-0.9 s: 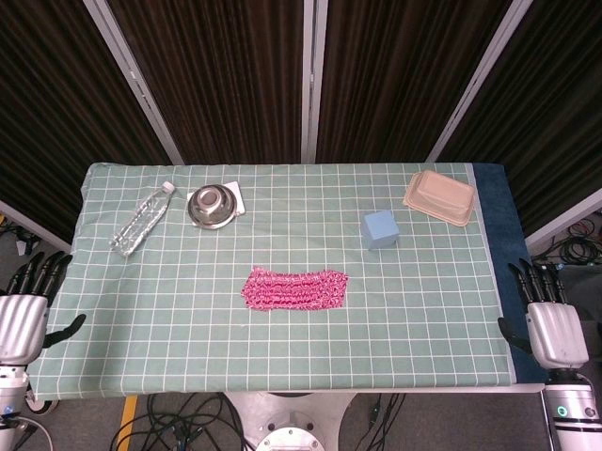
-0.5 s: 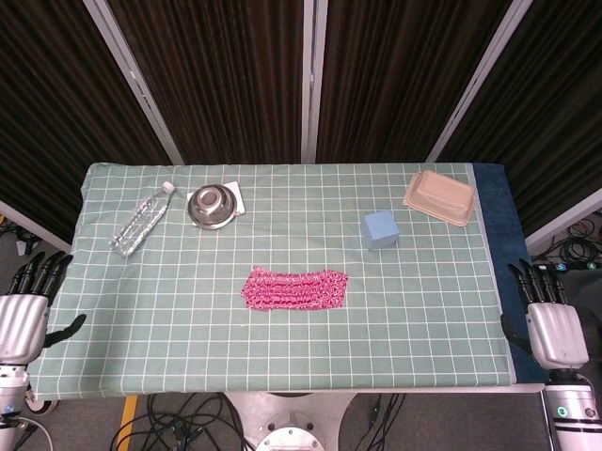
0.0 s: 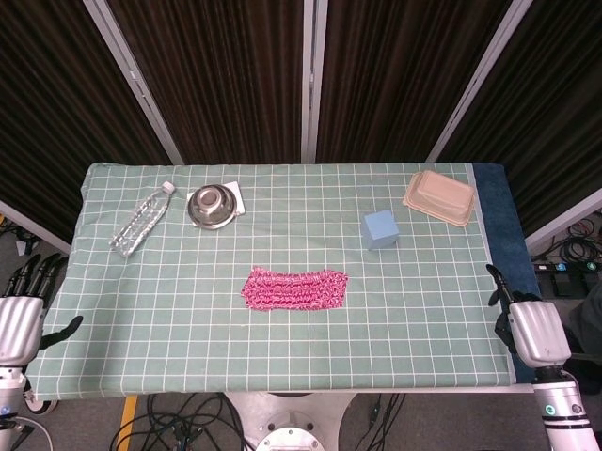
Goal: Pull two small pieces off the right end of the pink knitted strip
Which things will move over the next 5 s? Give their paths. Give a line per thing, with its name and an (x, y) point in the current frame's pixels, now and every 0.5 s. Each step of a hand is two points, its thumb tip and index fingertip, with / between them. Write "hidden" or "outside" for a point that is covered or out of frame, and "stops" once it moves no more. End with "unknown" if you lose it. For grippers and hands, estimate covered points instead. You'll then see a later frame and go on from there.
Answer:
pink patterned card: (335, 288) (335, 288) (335, 288) (335, 288) (335, 288) (335, 288) (336, 287) (351, 285) (376, 283) (381, 283) (381, 283)
left robot hand: (81, 318)/(67, 257) (81, 318)/(67, 258) (76, 318)/(61, 258) (71, 320)/(56, 261) (64, 323)/(48, 263) (64, 321)/(48, 260) (64, 319)/(48, 258) (65, 322)/(50, 262) (68, 323)/(54, 263) (72, 320)/(58, 261) (68, 319)/(53, 260)
right robot hand: (498, 328)/(488, 266) (452, 331)/(427, 277) (401, 326)/(375, 285) (374, 320)/(350, 285) (361, 319)/(339, 287) (357, 318)/(336, 287) (357, 318)/(336, 286) (376, 319)/(357, 285) (402, 317)/(384, 282) (400, 312)/(380, 275) (374, 312)/(354, 277)

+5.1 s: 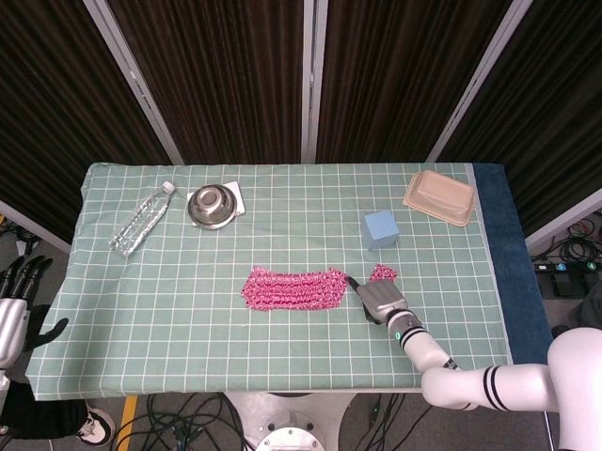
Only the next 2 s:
pink patterned card: (334, 288) (334, 288) (344, 297) (369, 316) (374, 341)
right robot hand: (368, 313)/(348, 278) (358, 312)/(339, 280) (369, 319)/(350, 289) (396, 336)/(376, 307) (404, 355)/(383, 330)

